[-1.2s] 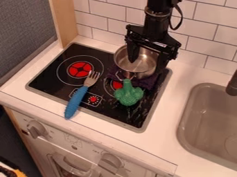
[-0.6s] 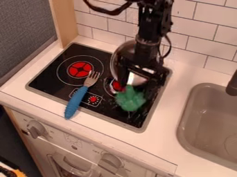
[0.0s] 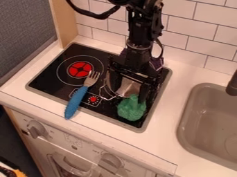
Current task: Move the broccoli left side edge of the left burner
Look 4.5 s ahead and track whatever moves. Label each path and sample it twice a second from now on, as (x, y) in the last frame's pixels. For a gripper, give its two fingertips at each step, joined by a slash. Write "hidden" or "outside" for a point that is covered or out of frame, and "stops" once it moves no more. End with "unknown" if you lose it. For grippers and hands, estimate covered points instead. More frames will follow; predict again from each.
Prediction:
green toy broccoli: (131, 109) (133, 109) (133, 109) (133, 110) (134, 114) (138, 112) (125, 90) (91, 64) (68, 52) (64, 61)
black robot gripper: (114, 91)/(141, 102) (116, 87)/(144, 99) (130, 92)/(157, 105) (128, 101)/(155, 115) (128, 106)/(150, 118) (133, 104)/(145, 110) (120, 82)/(132, 87) (85, 57)/(96, 60) (61, 45)/(73, 46) (57, 50)/(71, 51)

